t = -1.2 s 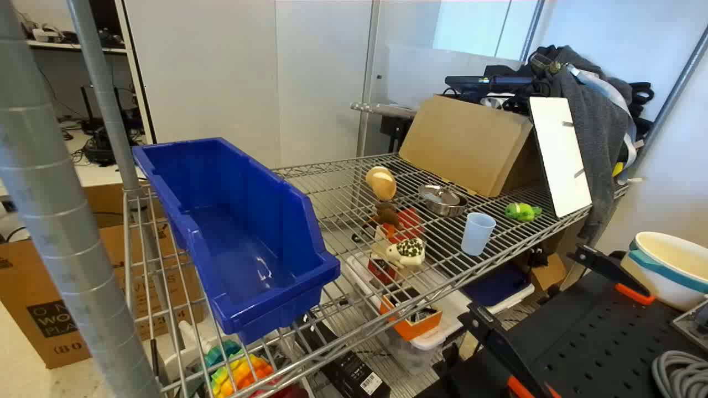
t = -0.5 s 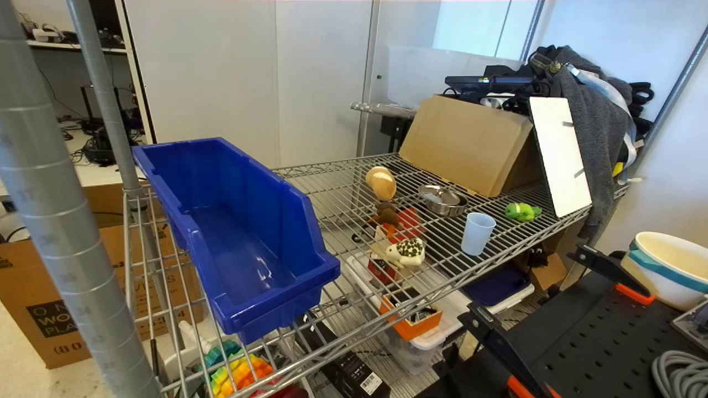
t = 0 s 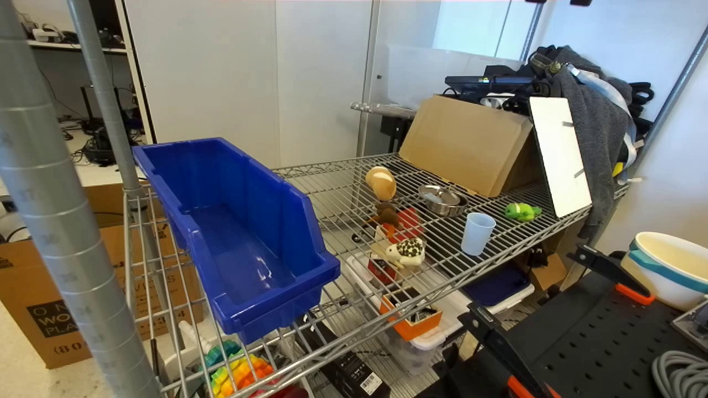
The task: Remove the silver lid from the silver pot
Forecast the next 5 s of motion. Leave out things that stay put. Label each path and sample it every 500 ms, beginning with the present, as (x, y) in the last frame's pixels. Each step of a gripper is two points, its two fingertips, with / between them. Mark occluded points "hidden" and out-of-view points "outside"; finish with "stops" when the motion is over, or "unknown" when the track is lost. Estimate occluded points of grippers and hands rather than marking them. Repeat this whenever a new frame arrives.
silver pot lid: (439, 195) (439, 195) (439, 195) (439, 195) (439, 195) (439, 195) (436, 194) (420, 175) (402, 200) (385, 237) (369, 270)
gripper: (580, 5)/(539, 3) (530, 88)/(496, 92) (493, 136)/(459, 138) (475, 171)/(441, 173) (459, 188)/(426, 188) (448, 193)/(428, 193) (439, 191)/(432, 191) (429, 174)/(421, 173) (380, 185)/(371, 184) (361, 243)/(352, 246) (370, 261)/(361, 265)

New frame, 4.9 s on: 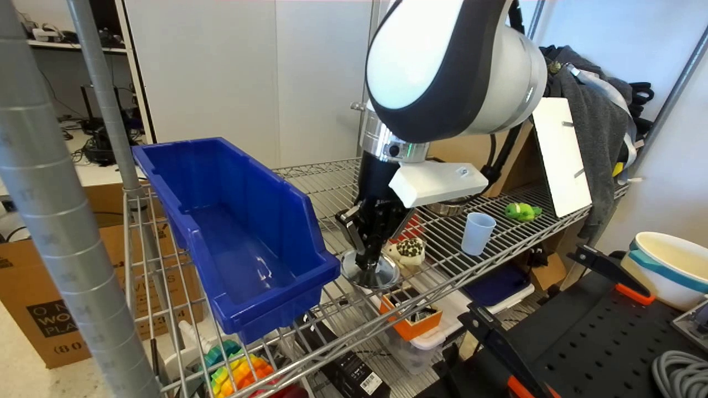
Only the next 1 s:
gripper: (370, 259)/(361, 263) (376, 257)/(351, 267) (420, 218)/(389, 233)

